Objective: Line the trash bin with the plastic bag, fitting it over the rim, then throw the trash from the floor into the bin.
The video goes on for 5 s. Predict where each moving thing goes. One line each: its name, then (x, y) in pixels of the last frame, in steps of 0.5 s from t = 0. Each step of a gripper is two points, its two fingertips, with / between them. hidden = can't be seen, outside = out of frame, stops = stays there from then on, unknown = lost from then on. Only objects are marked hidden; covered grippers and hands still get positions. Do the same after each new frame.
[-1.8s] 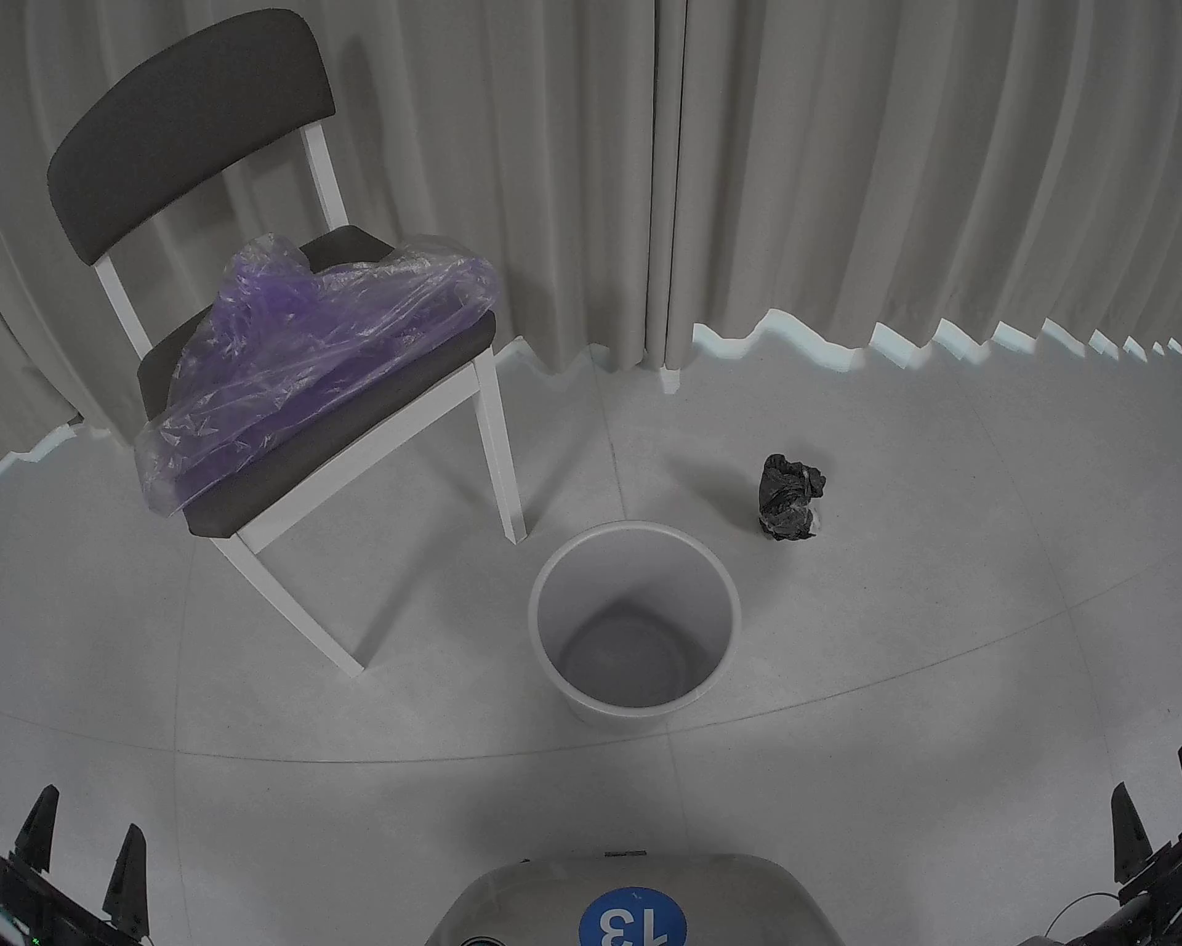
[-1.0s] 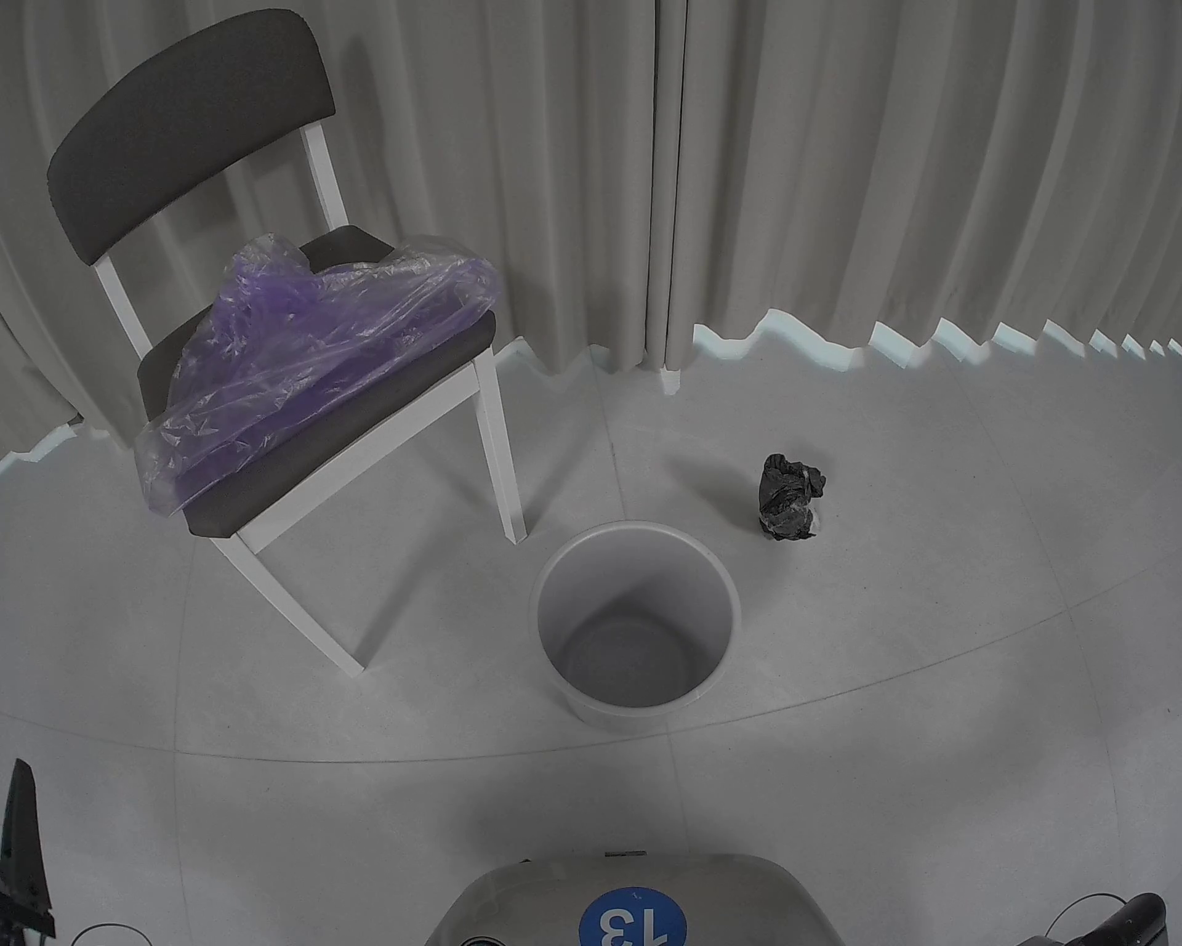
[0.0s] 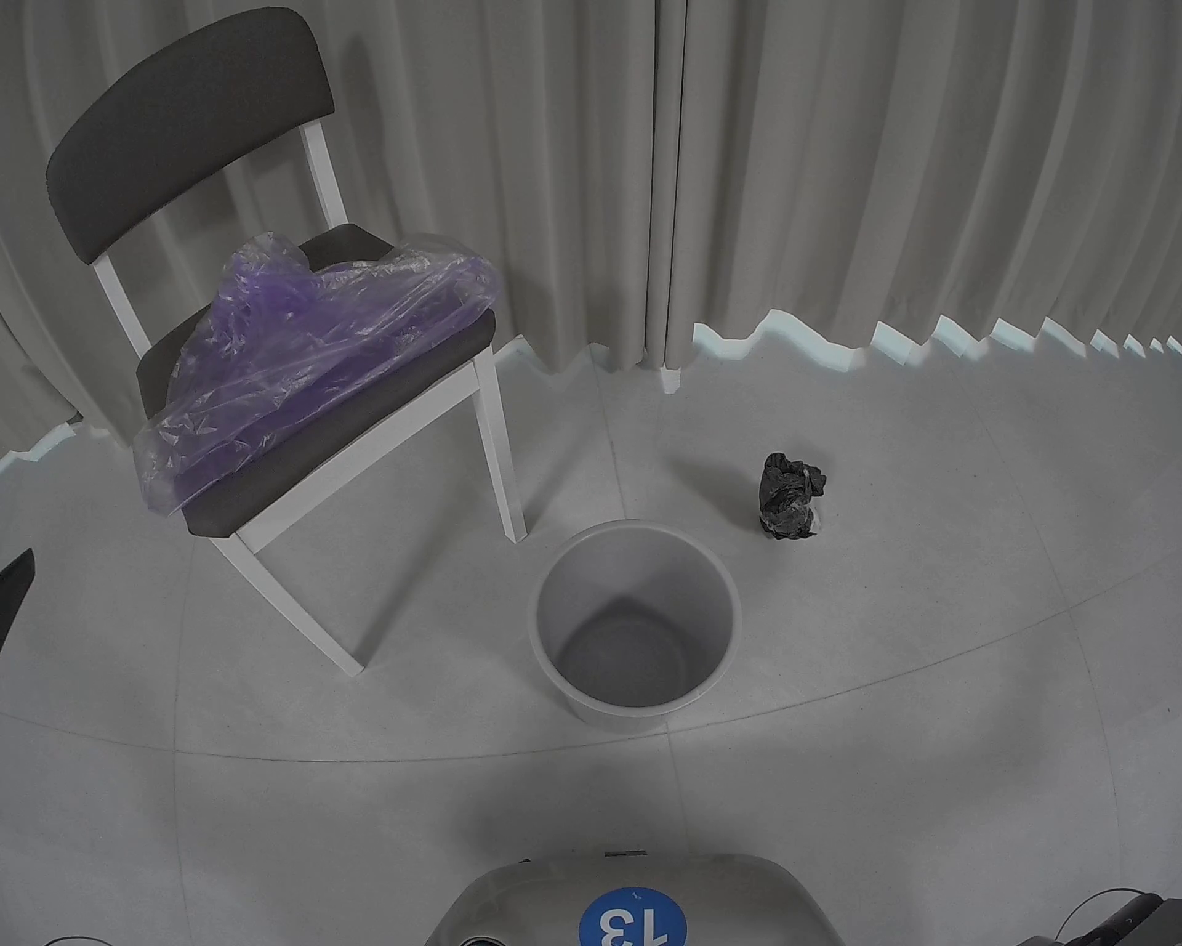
purple plastic bag: (305, 360) (305, 360) (305, 360) (305, 360) (305, 360) (305, 359) (305, 357) (304, 354) (301, 347) (301, 334) (301, 321)
robot's left gripper: outside/(39, 567) (16, 514)/(99, 583) (55, 457)/(129, 525) (92, 446)/(158, 510) (102, 447)/(165, 507) (104, 432)/(166, 488) (105, 412)/(166, 465) (126, 431)/(143, 446) (134, 436)/(137, 439) (138, 401)/(141, 404) (117, 308)/(120, 310)
robot's right gripper: outside outside outside outside outside outside outside outside outside outside (1162, 298)/outside

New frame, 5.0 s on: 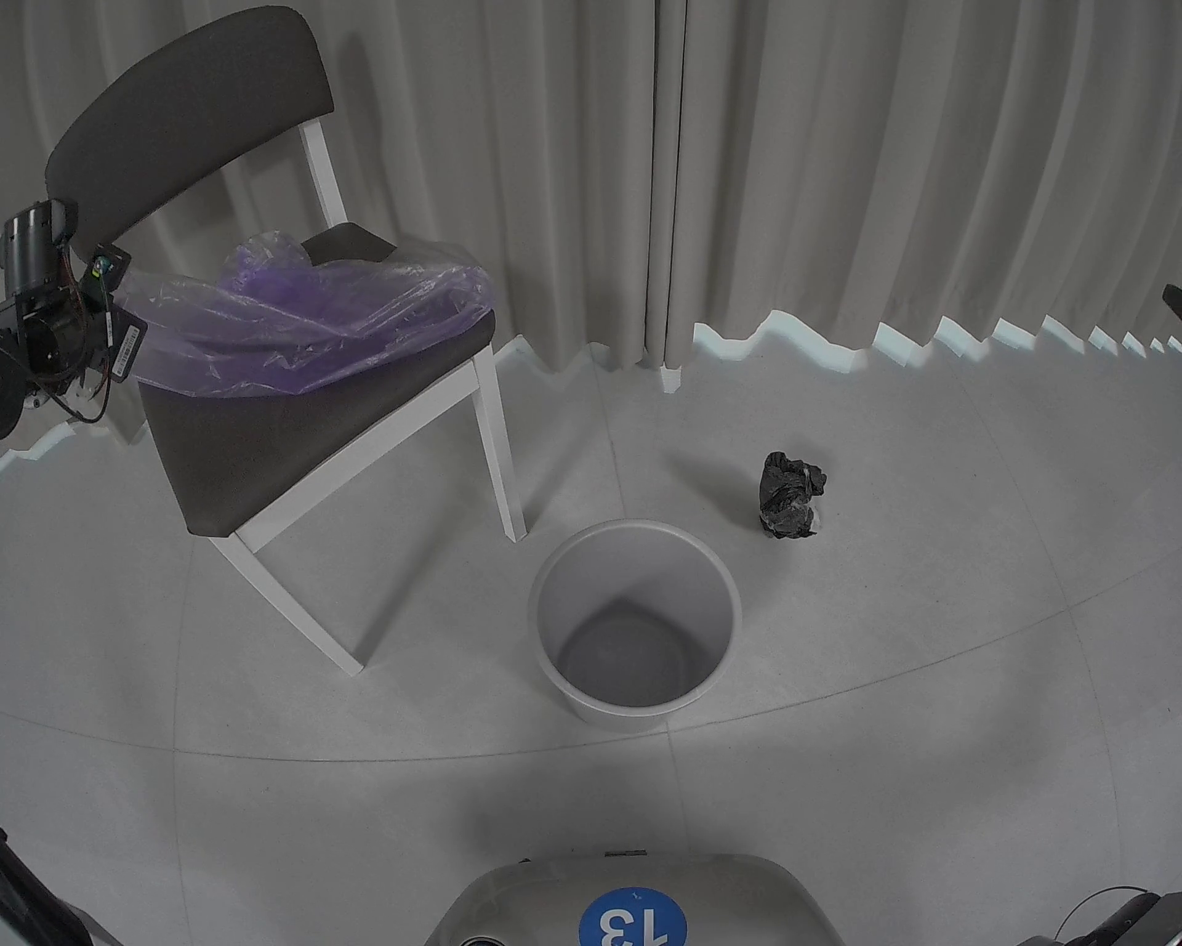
purple plastic bag: (301, 321) (306, 308) (311, 294) (325, 291) (353, 303) (381, 297) (412, 285) (462, 262) (516, 254) (551, 262) (569, 268)
robot's left gripper: (117, 308)/(120, 310) (160, 221)/(164, 223) (205, 127)/(210, 128) (221, 116)/(227, 116) (224, 90)/(229, 90) (254, 60)/(260, 60) (286, 34)/(292, 34) outside outside outside outside
robot's right gripper: (1162, 298)/outside (1089, 341)/(1137, 389) (1036, 386)/(1092, 421) (1023, 407)/(1081, 437) (1016, 428)/(1076, 452) (991, 435)/(1053, 457) (946, 423)/(1004, 461) (839, 459)/(904, 498) (810, 484)/(878, 517) (804, 463)/(867, 503) (796, 478)/(860, 517)

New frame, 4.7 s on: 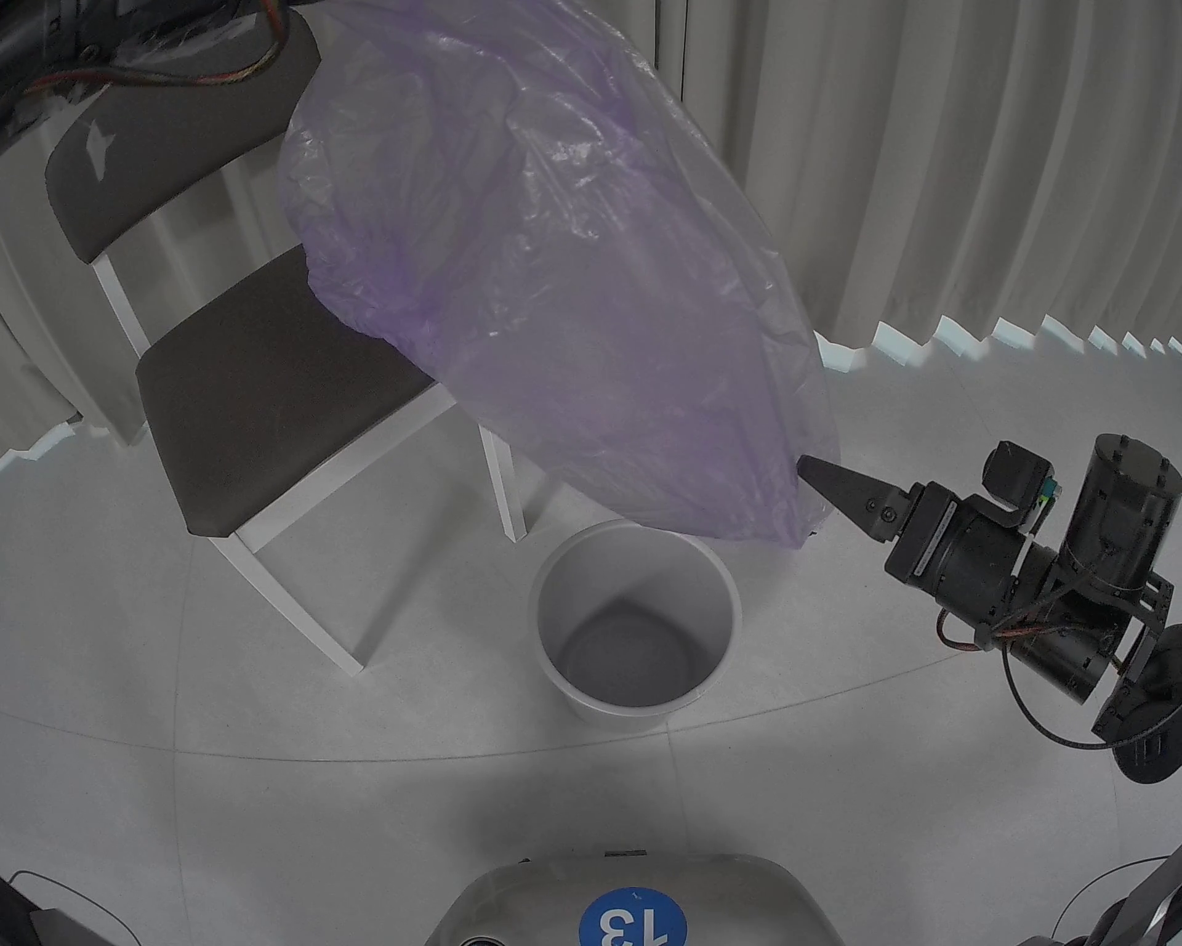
purple plastic bag: (560, 266) (575, 269) (590, 271) (590, 289) (581, 289) (564, 292) (557, 296) (570, 310) (591, 320) (610, 320) (633, 315)
robot's right gripper: (801, 471)/(865, 509) (788, 477)/(850, 518) (774, 506)/(837, 540) (774, 549)/(846, 573) (784, 530)/(853, 557) (757, 531)/(826, 565) (722, 543)/(790, 581) (677, 578)/(750, 609) (672, 577)/(754, 598) (690, 574)/(752, 589) (749, 588)/(754, 589)

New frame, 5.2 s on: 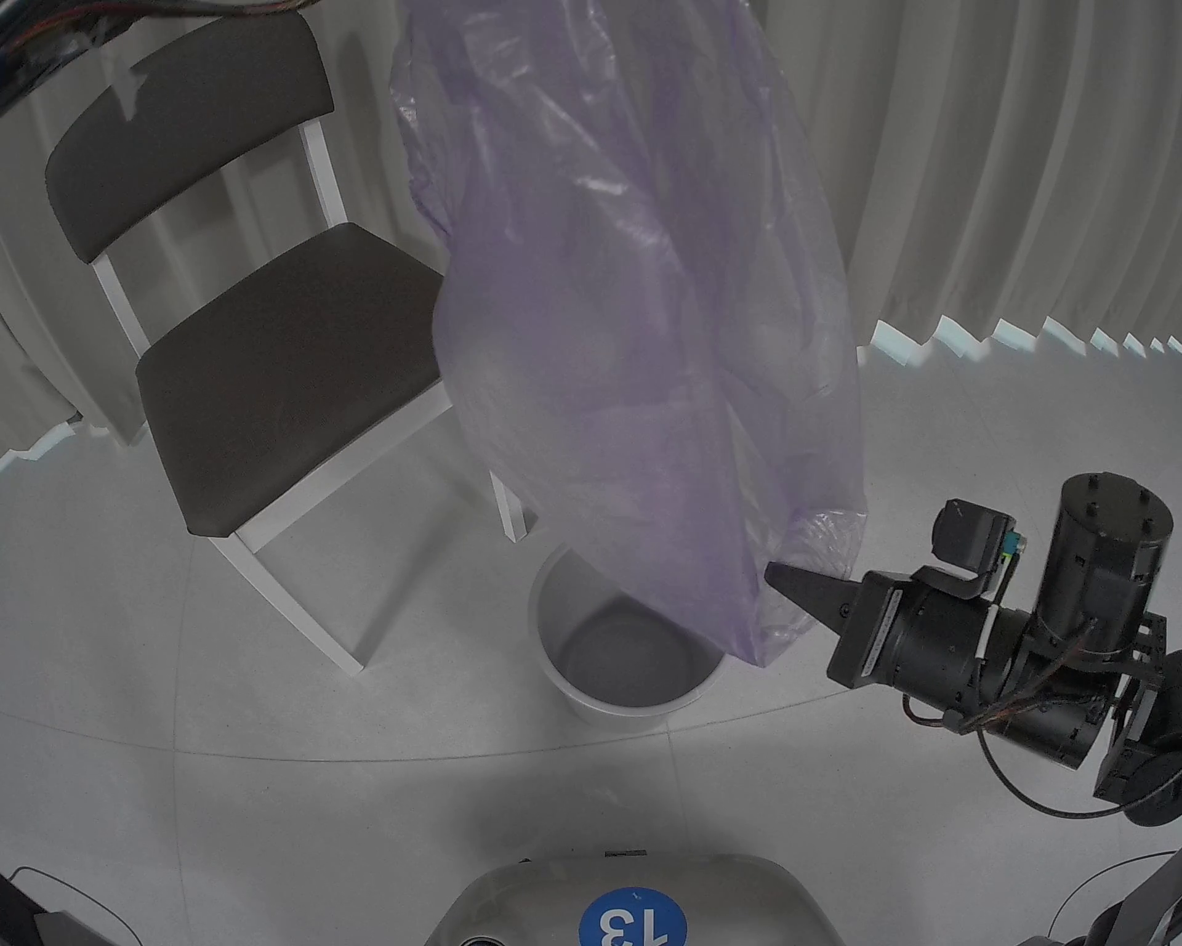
purple plastic bag: (643, 312) (634, 404) (626, 496) (637, 580) (714, 622) (722, 606) (730, 590) (739, 573) (713, 580) (700, 593) (691, 632)
robot's left gripper: outside (311, 7)/(318, 6) (271, 178)/(276, 179) (439, 395)/(446, 398) (547, 466)/(554, 468) (525, 485)/(531, 486) (518, 495)/(524, 496) (501, 465)/(506, 466) (496, 485)/(501, 486) (514, 503)/(519, 503) (529, 540)/(534, 540)
robot's right gripper: (773, 580)/(778, 580) (855, 617)/(859, 617) (934, 627)/(938, 627) (959, 616)/(963, 616) (934, 573)/(938, 573) (951, 601)/(955, 599) (956, 564)/(958, 562) (956, 493)/(958, 493) (897, 521)/(900, 520) (868, 545)/(872, 544) (852, 590)/(856, 588)

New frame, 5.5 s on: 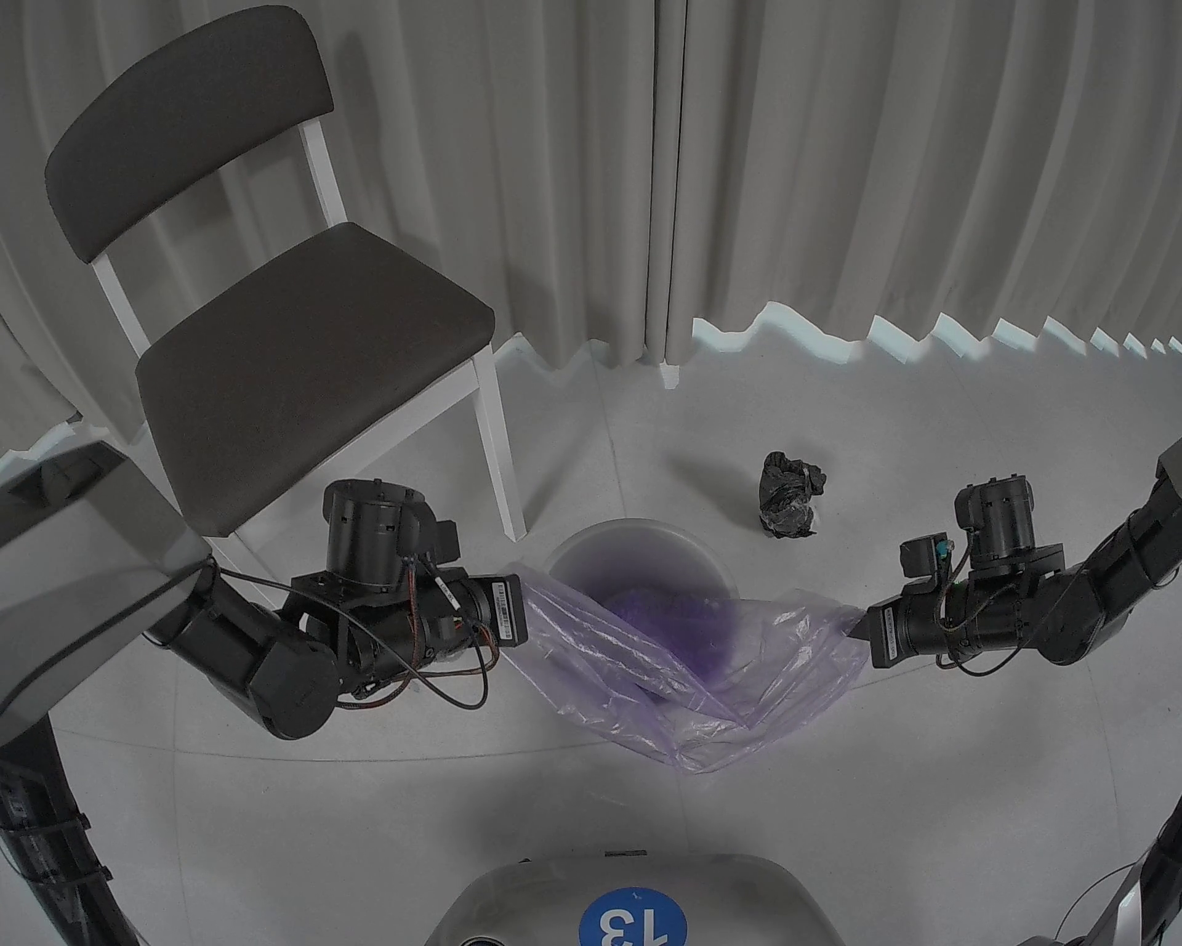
purple plastic bag: (682, 671) (672, 678) (665, 660) (660, 662) (655, 665) (661, 661) (666, 652) (653, 647) stops
robot's left gripper: (523, 598)/(527, 598) (510, 613)/(514, 613) (507, 609)/(511, 609) (512, 641)/(516, 641) (482, 622)/(486, 622) (514, 619)/(518, 619) (514, 618)/(518, 618) (489, 600)/(493, 599) (509, 582)/(513, 582) stops
robot's right gripper: (835, 635)/(838, 634) (823, 646)/(827, 645) (796, 612)/(799, 612) (813, 601)/(816, 601) (780, 644)/(783, 644) (810, 631)/(813, 631) (814, 614)/(817, 615) (791, 622)/(799, 622) (789, 621)/(850, 620) (790, 562)/(857, 563) (693, 516)/(775, 498)

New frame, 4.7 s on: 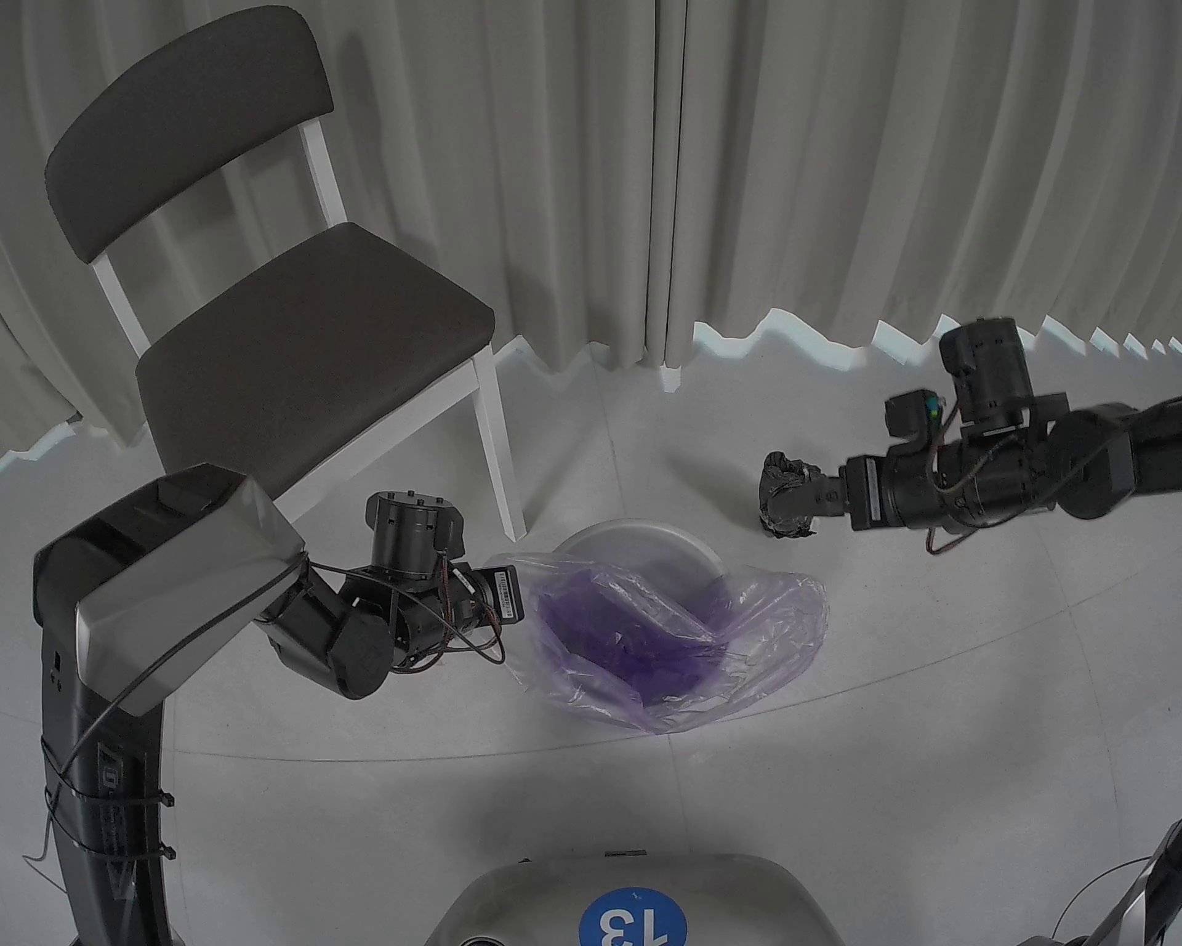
robot's left gripper: (507, 586)/(511, 586) (513, 579)/(516, 579) (478, 586)/(556, 585) (439, 589)/(517, 588) (452, 605)/(521, 596) (424, 606)/(497, 607) (443, 609)/(515, 610) (452, 614)/(523, 608) (388, 583)/(464, 567) (352, 559)/(430, 539) (341, 549)/(419, 529)
robot's right gripper: (764, 505)/(838, 504) (663, 549)/(746, 516) (630, 612)/(709, 568) (632, 622)/(710, 576) (642, 622)/(720, 576) (645, 616)/(724, 570) (642, 620)/(721, 572) (616, 643)/(695, 589) (623, 664)/(688, 590) (659, 672)/(714, 602) (677, 630)/(681, 625)

